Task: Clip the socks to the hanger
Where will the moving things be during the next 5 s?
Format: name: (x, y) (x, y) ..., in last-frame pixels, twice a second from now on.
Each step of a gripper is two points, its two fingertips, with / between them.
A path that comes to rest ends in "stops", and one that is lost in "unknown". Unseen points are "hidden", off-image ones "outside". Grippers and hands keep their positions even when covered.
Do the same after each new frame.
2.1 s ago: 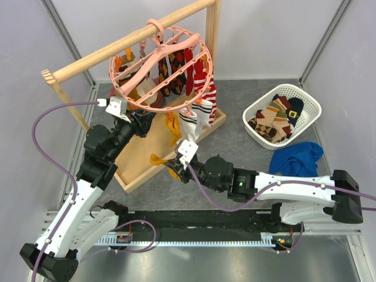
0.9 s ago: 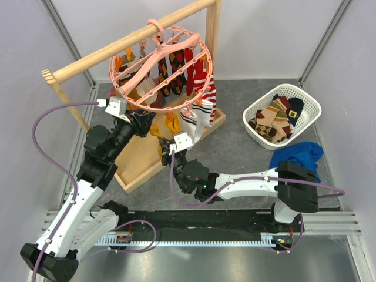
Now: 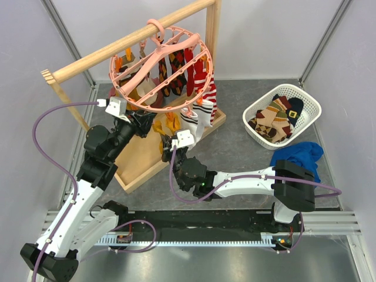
pink round clip hanger: (161, 68) (161, 68) (161, 68) (161, 68) (161, 68) (161, 72) (159, 76) (160, 75) stops
mustard yellow sock: (160, 136) (160, 135) (159, 133) (159, 132) (159, 133) (160, 133) (160, 132) (157, 126) (176, 123) (193, 123) (184, 127)
robot's left gripper: (150, 109)/(155, 111) (150, 109)/(155, 111) (150, 109)/(155, 111) (150, 109)/(155, 111) (151, 109)/(155, 111) (148, 112)/(160, 116) (142, 113)/(159, 119) (120, 113)/(139, 120) (119, 115)/(138, 117) (135, 115)/(148, 118) (139, 119)/(151, 124)
robot's right gripper: (163, 134)/(163, 134) (162, 131)/(162, 131) (162, 129)/(162, 129) (162, 128)/(162, 128) (160, 129)/(160, 129) (160, 129)/(160, 129) (152, 132)/(165, 128) (146, 133)/(167, 122) (171, 110)/(192, 103) (183, 105)/(204, 100) (182, 106)/(202, 100)

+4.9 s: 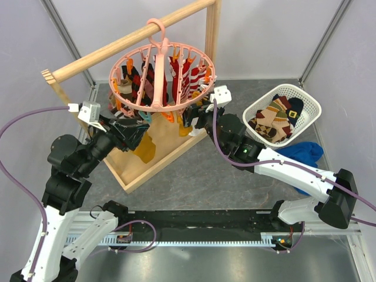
robot's left gripper: (137, 119)/(149, 123) (150, 120)/(161, 125) (155, 115)/(167, 118) (157, 114)/(171, 115) (157, 111)/(172, 112) (160, 110)/(172, 110) (163, 110)/(169, 110) (166, 113)/(172, 114) stops
robot's right gripper: (182, 106)/(203, 100) (181, 107)/(202, 101) (181, 109)/(201, 104) (181, 109)/(201, 104) (183, 110)/(203, 105) (184, 109)/(204, 104) (185, 109)/(204, 104) (189, 116)/(209, 109) (214, 121)/(236, 115) (267, 103)/(287, 109) (285, 105)/(294, 112)

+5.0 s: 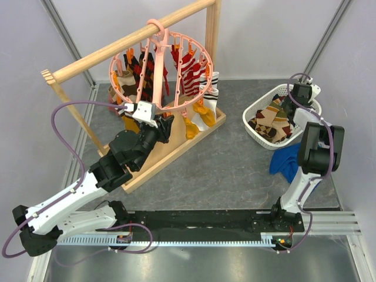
beige striped sock with maroon cuff: (273, 112) (271, 112) (271, 112) (271, 101) (270, 90) (264, 104) (226, 138) (196, 155) (184, 149) (182, 145) (182, 144)
robot's right gripper: (285, 105)/(294, 112) (283, 102)/(287, 106) (285, 104)/(285, 104) (287, 87)/(287, 87) (281, 71)/(281, 71) (272, 76)/(272, 76) (222, 115)/(222, 115) (185, 145)/(185, 145) (177, 133)/(177, 133) (177, 127)/(177, 127) (176, 127)/(176, 127)

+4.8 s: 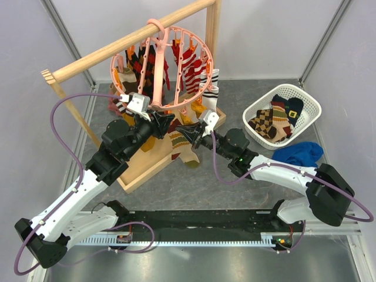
beige striped sock with maroon cuff: (182, 145) (182, 143) (182, 143) (182, 143) (181, 143) (180, 143) (181, 141) (180, 140) (174, 140) (166, 140) (178, 138)
robot's left gripper: (169, 113)/(173, 114) (169, 113)/(174, 114) (169, 113)/(174, 114) (169, 113)/(174, 114) (169, 113)/(174, 114) (170, 113)/(174, 114) (170, 113)/(175, 114) (167, 113)/(175, 116) (153, 111)/(167, 117) (142, 116)/(156, 127) (134, 121)/(148, 123)
robot's right gripper: (176, 127)/(176, 127) (176, 126)/(176, 126) (176, 126)/(176, 126) (176, 127)/(176, 127) (176, 127)/(176, 127) (175, 126)/(175, 126) (175, 123)/(175, 123) (174, 122)/(174, 122) (170, 122)/(175, 114) (170, 125)/(180, 111) (175, 124)/(187, 110)

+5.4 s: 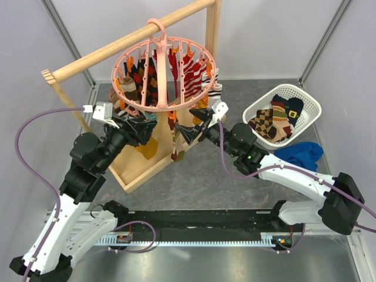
mustard yellow sock: (197, 119) (200, 118) (200, 118) (200, 118) (199, 118) (200, 118) (198, 118) (193, 120) (191, 123) (204, 113) (192, 113)
beige striped sock with maroon cuff: (176, 139) (180, 140) (180, 140) (180, 140) (180, 139) (179, 139) (178, 139) (175, 139) (179, 138) (188, 132) (186, 135)
robot's left gripper: (143, 118)/(156, 120) (156, 118)/(170, 120) (144, 116)/(159, 115) (143, 114)/(159, 113) (144, 111)/(158, 111) (143, 111)/(158, 110) (144, 110)/(158, 110) (148, 109)/(155, 109) (154, 110)/(161, 111) (163, 111)/(168, 113) (164, 112)/(170, 113)
robot's right gripper: (176, 125)/(189, 111) (177, 126)/(191, 111) (178, 129)/(192, 113) (178, 130)/(191, 114) (178, 130)/(191, 114) (178, 130)/(191, 114) (178, 131)/(191, 115) (178, 131)/(191, 115) (178, 136)/(190, 119) (195, 128)/(212, 115) (226, 120)/(247, 115)

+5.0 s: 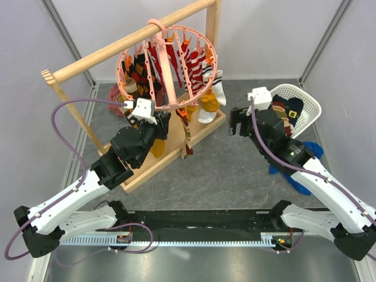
mustard yellow sock: (192, 113) (206, 119) (204, 119) (193, 114) (193, 114) (199, 119) (197, 119) (192, 118) (199, 118) (197, 115) (196, 116)
beige striped sock with maroon cuff: (281, 123) hidden (281, 123) (281, 123) (281, 123) (279, 117) (260, 117) (236, 121) (204, 152) (179, 162) (178, 150)
robot's right gripper: (230, 118)/(251, 114) (270, 103)/(287, 109) (279, 102)/(286, 104) (276, 104)/(281, 105) (278, 106)/(278, 106) (281, 90)/(281, 90) (262, 81)/(262, 81) (240, 89)/(240, 89) (187, 137)/(187, 137) (167, 143)/(167, 143) (173, 130)/(173, 130)

